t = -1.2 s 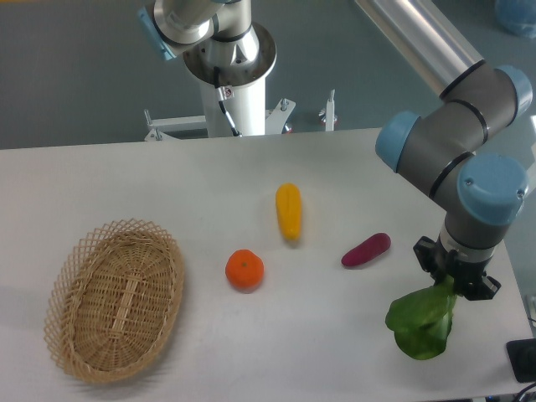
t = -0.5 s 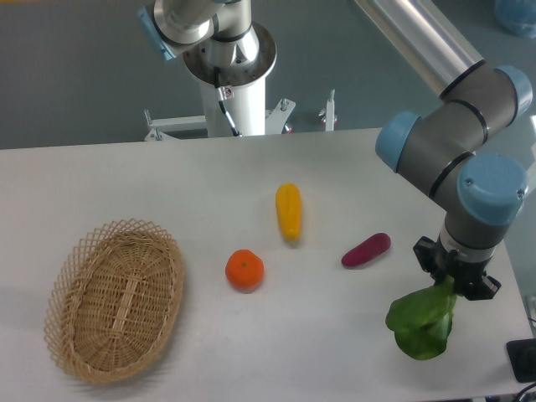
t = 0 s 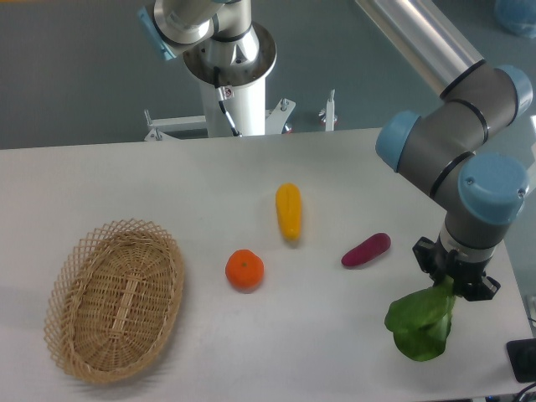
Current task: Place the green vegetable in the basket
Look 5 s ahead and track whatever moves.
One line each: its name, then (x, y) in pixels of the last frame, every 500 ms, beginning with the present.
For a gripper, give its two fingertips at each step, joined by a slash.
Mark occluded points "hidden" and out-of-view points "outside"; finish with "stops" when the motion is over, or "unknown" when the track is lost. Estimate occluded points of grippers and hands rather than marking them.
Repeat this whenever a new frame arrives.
green bok choy: (427, 317) (417, 324) (338, 333) (255, 342) (170, 320) (119, 301) (116, 297) (122, 299) stops
gripper: (449, 293)/(440, 287) (440, 298)/(430, 293) (393, 314)/(384, 309) (279, 315)/(270, 309) (184, 291)/(176, 285) (143, 284)/(135, 277) (149, 285)/(123, 256) (163, 289)/(134, 258) (309, 295)/(270, 266) (408, 287)/(364, 259) (467, 279)/(424, 247)

